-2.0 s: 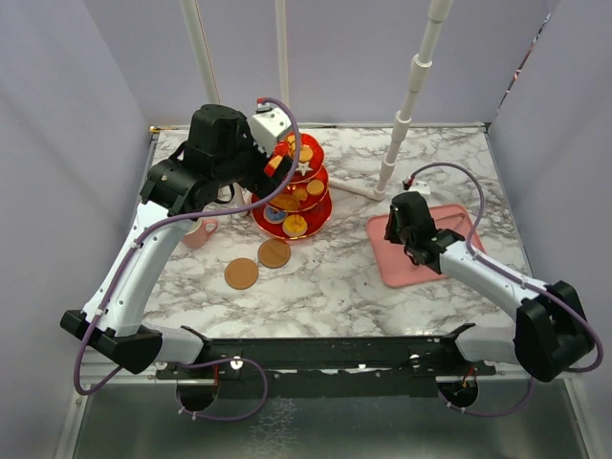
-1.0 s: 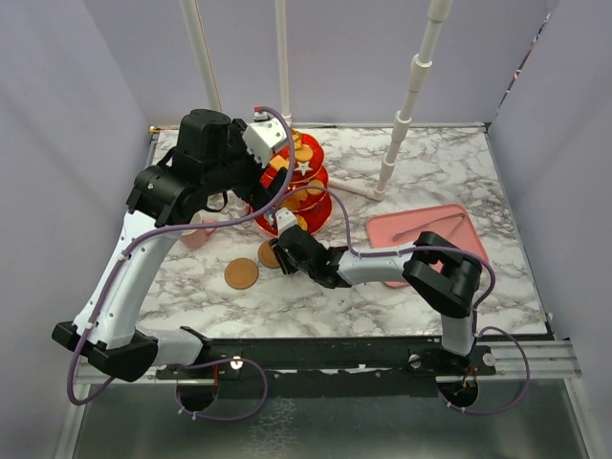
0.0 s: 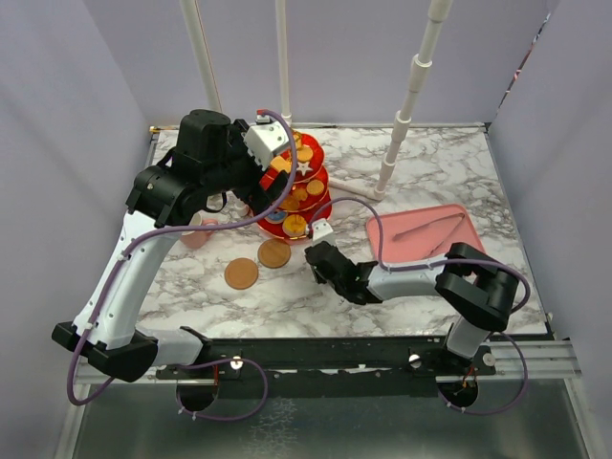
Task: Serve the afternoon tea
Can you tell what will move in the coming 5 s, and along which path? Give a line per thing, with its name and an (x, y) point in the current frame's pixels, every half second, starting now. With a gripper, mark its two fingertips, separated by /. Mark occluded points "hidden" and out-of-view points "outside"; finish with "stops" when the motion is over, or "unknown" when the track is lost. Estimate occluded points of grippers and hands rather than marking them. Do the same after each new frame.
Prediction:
round wooden coaster: (274, 253) (274, 253) (274, 253) (286, 258) (312, 259) (327, 258) stops
robot's left gripper: (256, 160)/(282, 194) (256, 160)/(281, 194) (255, 159)/(280, 194) (253, 161)/(278, 197) (252, 163)/(276, 199) (250, 201)/(264, 237) (228, 255)/(229, 290) (217, 261)/(218, 288) (237, 267)/(237, 282) (258, 269)/(258, 279) (272, 266)/(272, 277)
robot's right gripper: (313, 264)/(320, 260) (274, 249)/(280, 245) (274, 257)/(279, 253) (295, 262)/(301, 258) (330, 257)/(335, 255) (335, 248)/(343, 245) (335, 245)/(349, 242) (337, 246)/(355, 243) (337, 251)/(354, 250) (337, 255)/(354, 254) (335, 262)/(352, 260)

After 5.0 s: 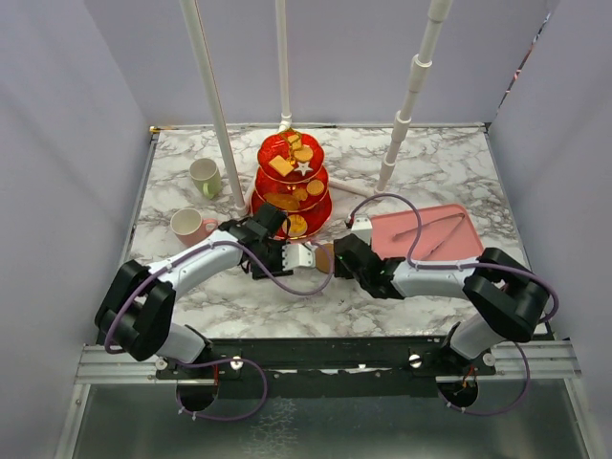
pink mug: (192, 229) (192, 229) (192, 229) (192, 229) (192, 229) (192, 229) (192, 229) (191, 232) (198, 238) (218, 241) (237, 245)
robot's left gripper: (271, 267)/(271, 277) (245, 248)/(246, 261) (240, 251)/(242, 264) (259, 257)/(261, 269) (232, 222)/(240, 242) (165, 195)/(182, 209) (167, 211)/(178, 215) (179, 224)/(180, 225) (183, 236)/(184, 236) (213, 243)/(214, 244) (234, 233)/(235, 234)
robot's right gripper: (335, 262)/(352, 260) (335, 255)/(350, 253) (341, 255)/(355, 254) (349, 260)/(362, 260) (338, 241)/(357, 239) (334, 244)/(352, 240) (332, 240)/(350, 236) (330, 238)/(346, 234) (299, 242)/(314, 232) (248, 250)/(259, 231) (251, 260)/(261, 243)

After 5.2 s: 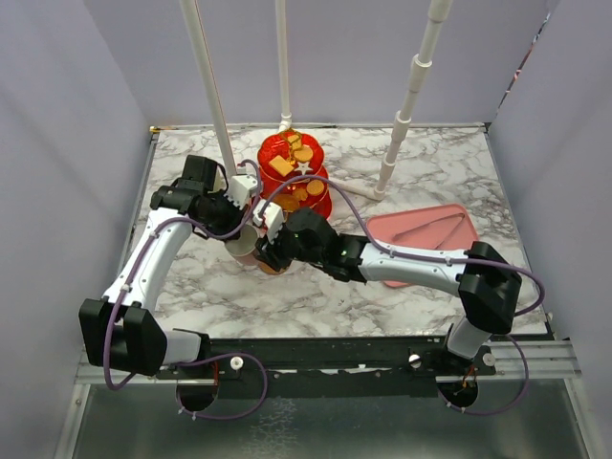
pink mug: (245, 246) (257, 251) (287, 243) (325, 249) (338, 251) (339, 250) (339, 250) (339, 250) (339, 250) hidden (339, 250)
green mug: (206, 178) hidden hidden (206, 178) (206, 178) (206, 178) (206, 178) (211, 173) (208, 188) (203, 224) (206, 241)
robot's left gripper: (240, 235)/(240, 236) (247, 233)/(253, 240) (239, 211)/(260, 234) (199, 186)/(225, 208) (175, 183)/(203, 196) (174, 159)/(197, 166) (186, 156)/(200, 160) (198, 161)/(201, 162) (198, 176)/(198, 177) (189, 218)/(189, 218) (196, 230)/(196, 230)
robot's right gripper: (255, 257)/(261, 246) (271, 259)/(273, 256) (299, 255)/(302, 252) (340, 263)/(343, 261) (346, 264)/(349, 262) (342, 263)/(350, 259) (336, 256)/(352, 248) (333, 243)/(349, 236) (321, 241)/(336, 233) (280, 244)/(296, 230) (228, 260)/(244, 236)

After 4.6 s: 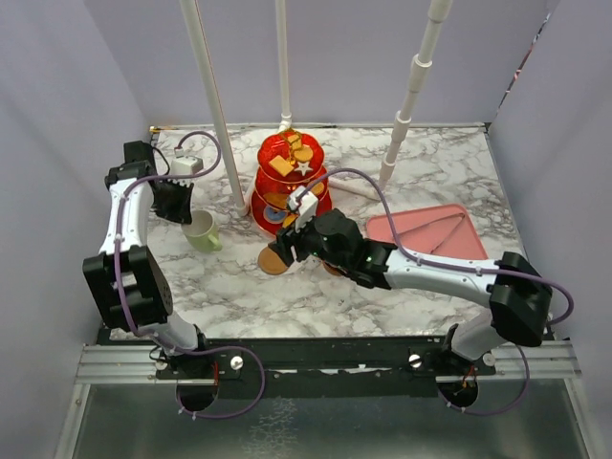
green mug: (202, 231) (208, 243) (212, 243) (230, 247) (257, 251) (267, 249) stops
robot's left gripper: (191, 220)/(191, 220) (196, 232)/(197, 232) (198, 236)/(198, 236) (205, 227)/(225, 237) (204, 216)/(230, 230) (189, 203)/(219, 215) (181, 202)/(210, 209) (177, 204)/(207, 209) (175, 200)/(205, 203) (172, 206)/(202, 206) (175, 213)/(204, 210)
robot's right gripper: (268, 246)/(285, 229) (224, 264)/(239, 239) (218, 266)/(226, 252) (249, 267)/(250, 266) (269, 263)/(271, 262) (281, 265)/(282, 263) (280, 265)/(282, 263) (272, 268)/(281, 259) (271, 261)/(295, 240) (353, 196)/(387, 191) (420, 201)/(453, 212)

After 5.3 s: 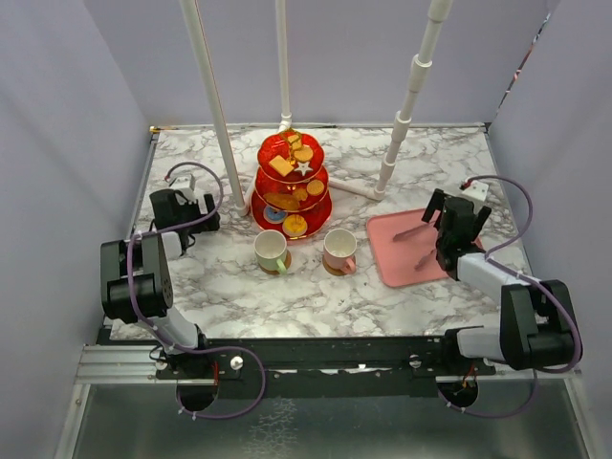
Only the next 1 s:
robot's left gripper: (190, 217)/(219, 215) (207, 212)/(237, 214) (205, 214)/(236, 216)

